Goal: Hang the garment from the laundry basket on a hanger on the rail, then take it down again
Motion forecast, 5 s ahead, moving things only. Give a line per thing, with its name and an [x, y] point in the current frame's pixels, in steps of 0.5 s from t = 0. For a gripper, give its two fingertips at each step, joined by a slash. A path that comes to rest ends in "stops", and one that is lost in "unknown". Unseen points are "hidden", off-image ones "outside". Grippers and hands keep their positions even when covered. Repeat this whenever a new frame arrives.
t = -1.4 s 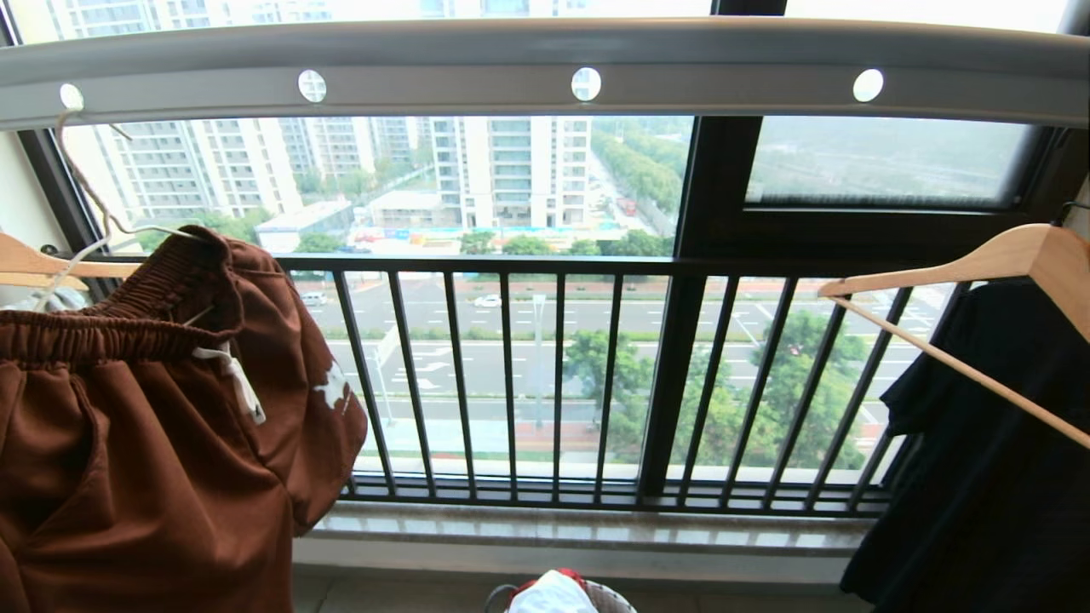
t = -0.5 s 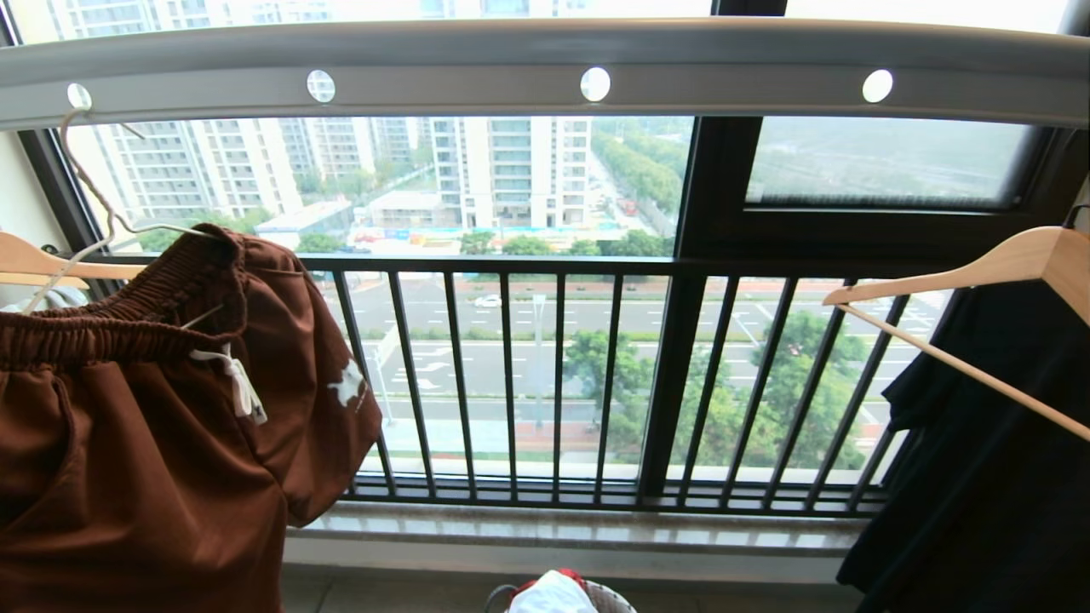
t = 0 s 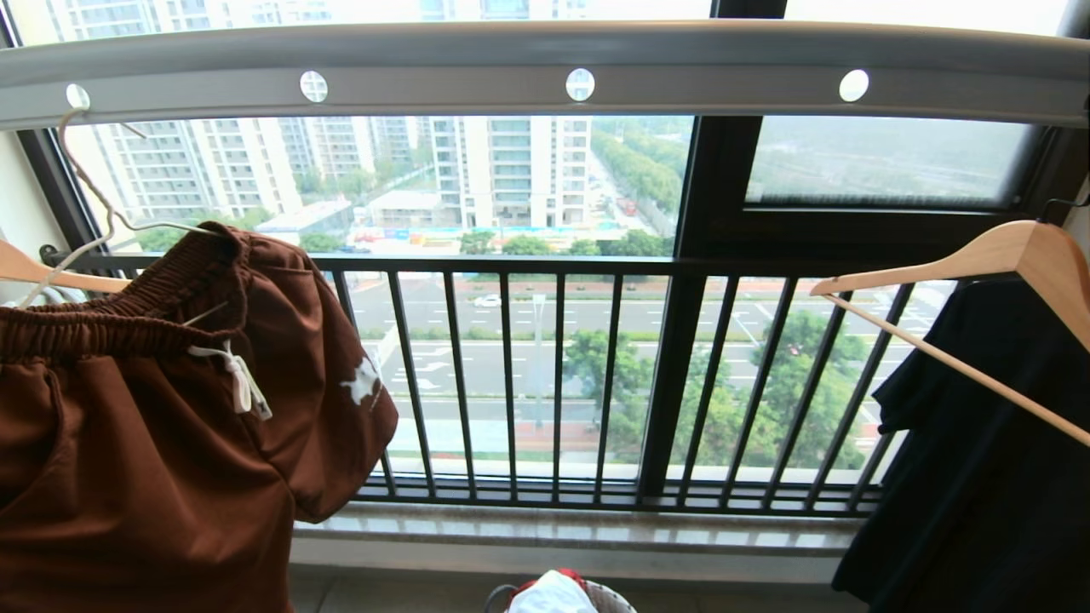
brown shorts: [175, 424] [178, 424] [181, 424] [185, 424] [190, 424] [191, 423] [192, 422] [192, 424] stops

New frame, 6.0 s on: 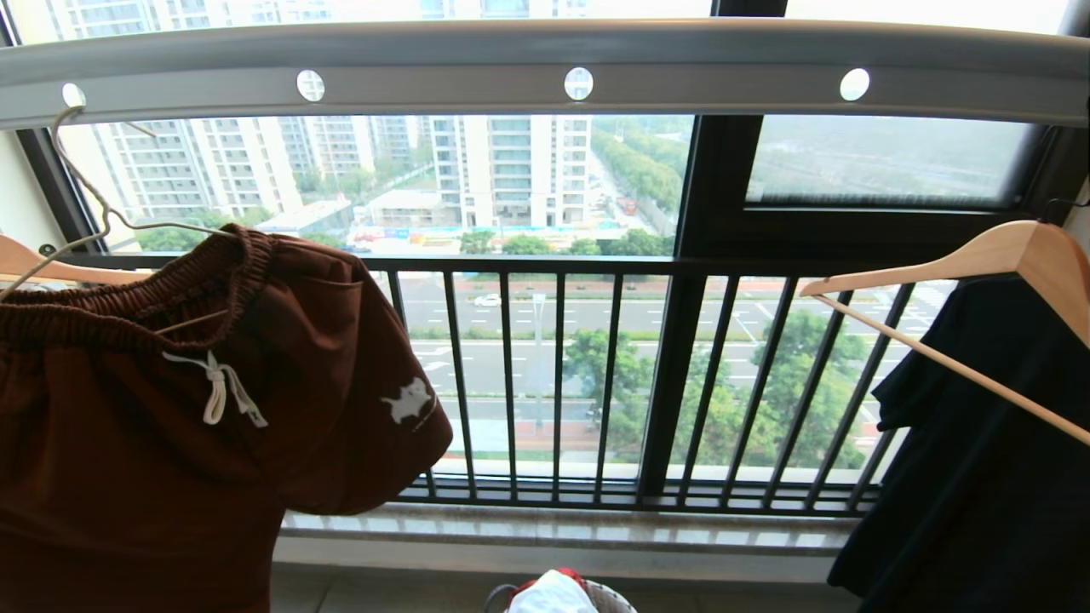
brown shorts: [201, 422] [198, 424] [200, 425] [203, 425] [204, 424] [204, 424] [203, 424] [203, 424] [194, 417] [184, 402] [186, 406]
white wire hanger: [118, 264] [112, 264] [113, 265] [114, 265] [114, 264] [115, 265] [117, 266] [119, 267] [102, 255] [70, 229] [64, 236]
robot's left gripper: outside outside outside/[14, 245] [27, 218]/[74, 224] [96, 224]/[118, 231] [134, 234]/[150, 239] [141, 233]/[142, 233] [138, 232]/[139, 232] [114, 222]/[115, 222] [48, 194]/[50, 193] [19, 187]/[20, 187]

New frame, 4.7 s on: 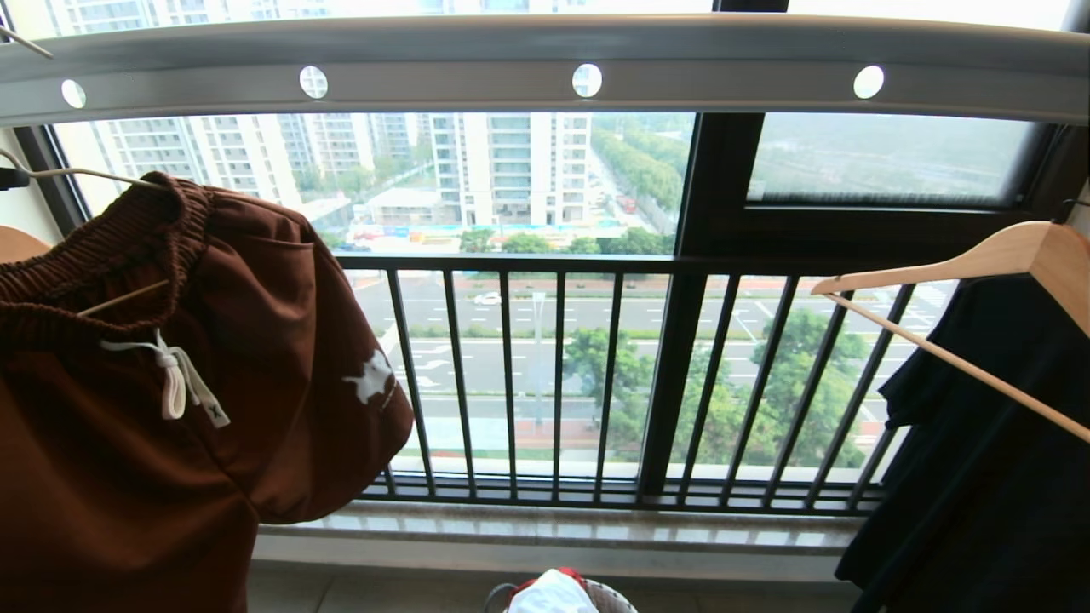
brown shorts: [184, 395] [191, 416] [252, 497] [291, 518] [330, 539] [369, 558] [416, 543] [462, 529] [502, 518] stops
white wire hanger: [61, 216] [70, 253] [150, 392] [228, 422] [306, 453] [381, 481] [424, 471] [467, 460] [506, 453] [510, 451] [513, 448]
robot's left gripper: [32, 181]/[33, 181] [36, 212]/[37, 211] [159, 349]/[160, 349] [272, 431]/[272, 432] [349, 440]/[349, 441] [403, 437]/[403, 438] [461, 410]/[463, 411] [488, 400]/[489, 401] [514, 411]/[516, 412] [523, 413]/[525, 413] [524, 408]/[526, 408]
robot's right gripper: outside outside outside outside outside outside [890, 409]/[891, 408] [715, 402]/[716, 402] [632, 434]/[633, 434] [583, 437]/[619, 428] [557, 443]/[614, 429]

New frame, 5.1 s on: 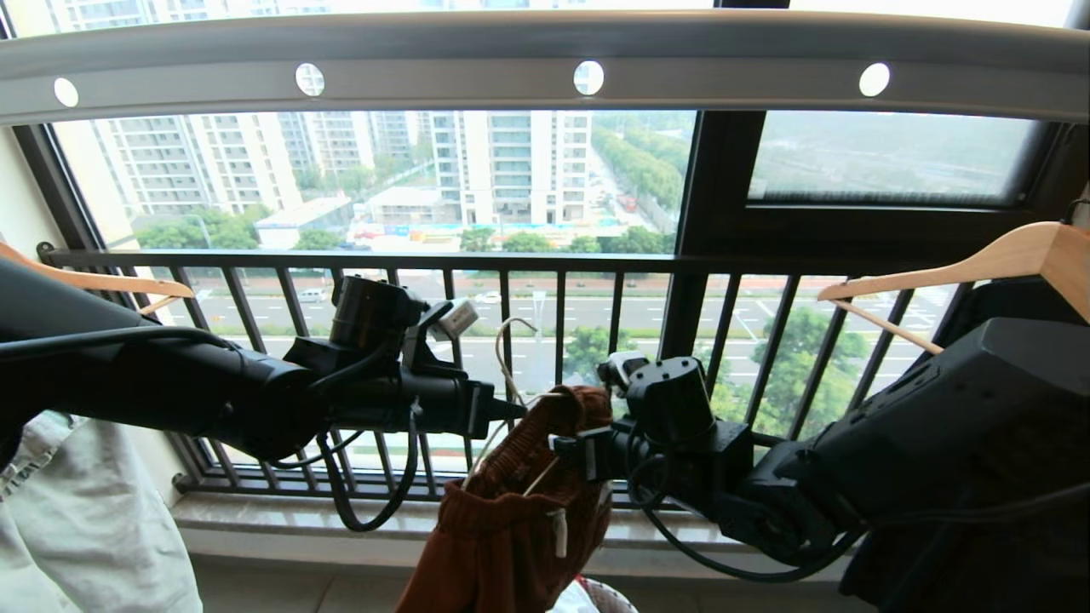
brown shorts: [509, 514] [514, 515] [523, 508] [553, 493] [573, 489] [572, 495] [571, 515] [573, 532] [571, 533] [582, 541] [607, 549]
white wire hanger: [514, 448] [517, 448] [521, 443] [542, 438] [549, 441] [551, 440] [545, 430] [535, 416] [527, 407] [512, 391] [500, 390]
robot's left gripper: [525, 406]/[527, 407] [527, 409]/[529, 410] [522, 396]/[524, 397] [529, 404]/[531, 405] [530, 412]/[532, 413] [531, 415]/[534, 416] [534, 395]/[536, 396] [528, 380]/[531, 381] [519, 371]/[521, 372] [502, 348]/[504, 348] [491, 350]/[493, 350]
robot's right gripper: [556, 437]/[615, 424] [572, 426]/[605, 420] [603, 402]/[605, 402] [645, 360]/[647, 360] [683, 333]/[685, 334] [686, 342]/[687, 342] [618, 397]/[620, 396] [595, 425]/[597, 424] [598, 428]/[600, 428] [613, 445]/[615, 444] [611, 461]/[613, 459]

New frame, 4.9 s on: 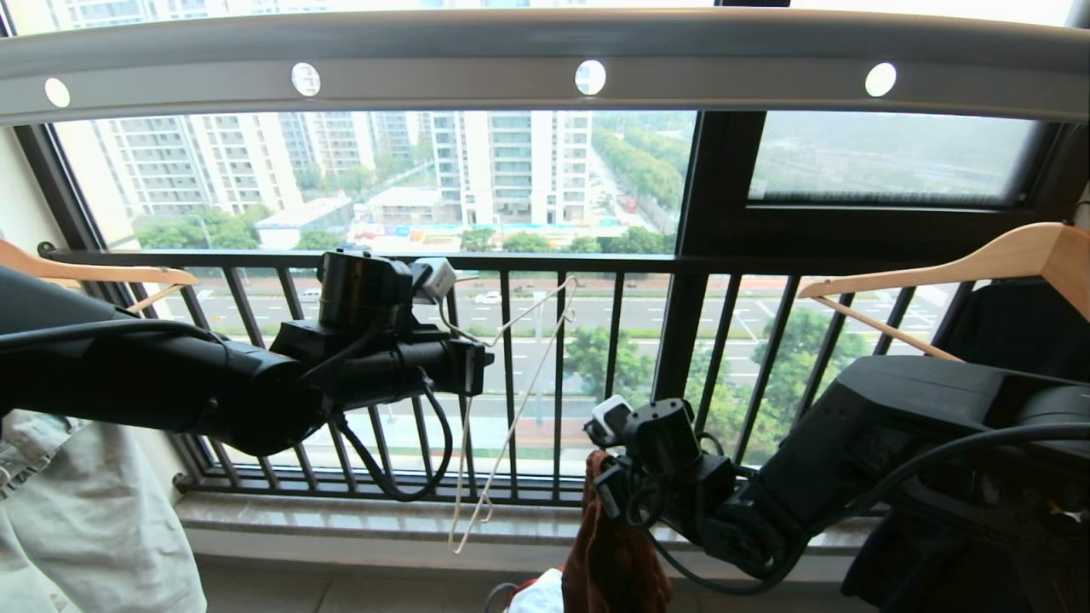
brown shorts: [610, 547] [598, 555] [581, 578] [567, 594] stops
white wire hanger: [502, 390] [493, 390] [486, 387] [482, 385] [467, 429] [396, 474] [228, 429] [52, 378] [66, 331] [92, 284] [110, 261]
robot's left gripper: [492, 353]/[495, 353] [481, 349]/[484, 349] [475, 348]/[477, 348] [470, 345]/[473, 345] [465, 385]/[467, 385] [398, 427]/[401, 428] [171, 443]/[176, 445] outside/[6, 329] [46, 281]/[52, 280] [67, 246]/[73, 246] [86, 220]/[91, 219]
robot's right gripper: [612, 457]/[614, 456] [608, 466]/[609, 465] [598, 487]/[614, 469] [590, 487]/[622, 450] [630, 471]/[631, 470] [666, 437]/[668, 436] stops

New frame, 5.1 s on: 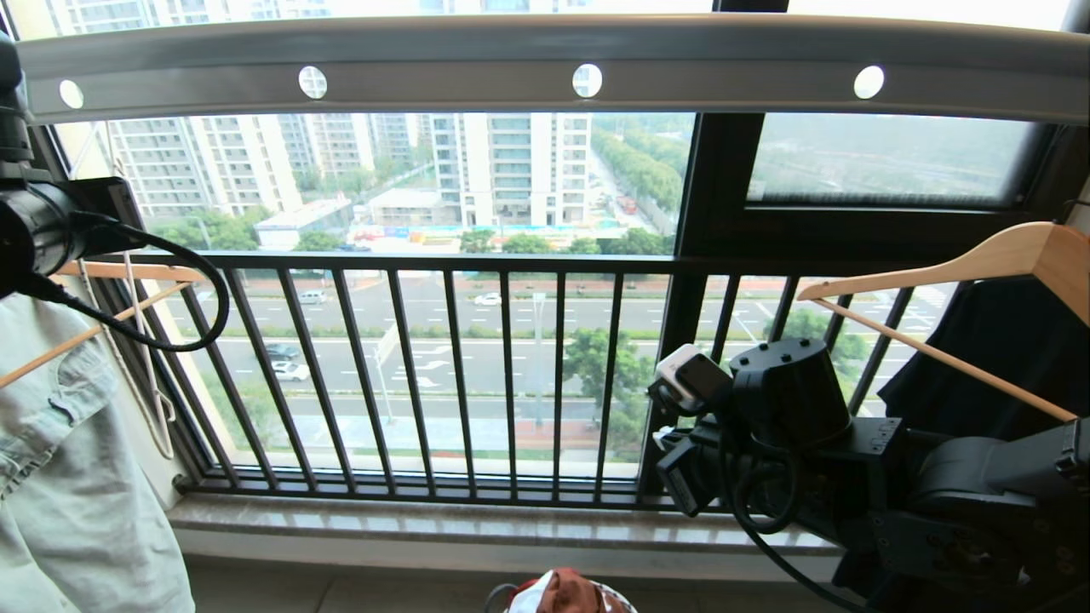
white wire hanger: [112, 259] [125, 259] [132, 262] [138, 266] [145, 271] [136, 284] [128, 296] [104, 297] [131, 284] [141, 281] [153, 276]
robot's left gripper: [89, 217]/[95, 217] [111, 214]/[116, 214] [131, 209]/[136, 208] [152, 222]/[157, 222] [151, 231]/[156, 230] [139, 237]/[143, 236] [115, 238]/[164, 234] [49, 234]/[156, 225] outside/[3, 215] outside/[2, 280] [5, 392]/[7, 393]
robot's right gripper: [665, 433]/[666, 432] [665, 433]/[667, 432] [665, 435]/[666, 434] [664, 436]/[666, 435] [666, 435]/[668, 434] [667, 435]/[668, 434] [669, 431]/[670, 430] [671, 430]/[673, 429] [682, 440]/[683, 439] [714, 473]/[715, 472] [815, 496]/[817, 495]

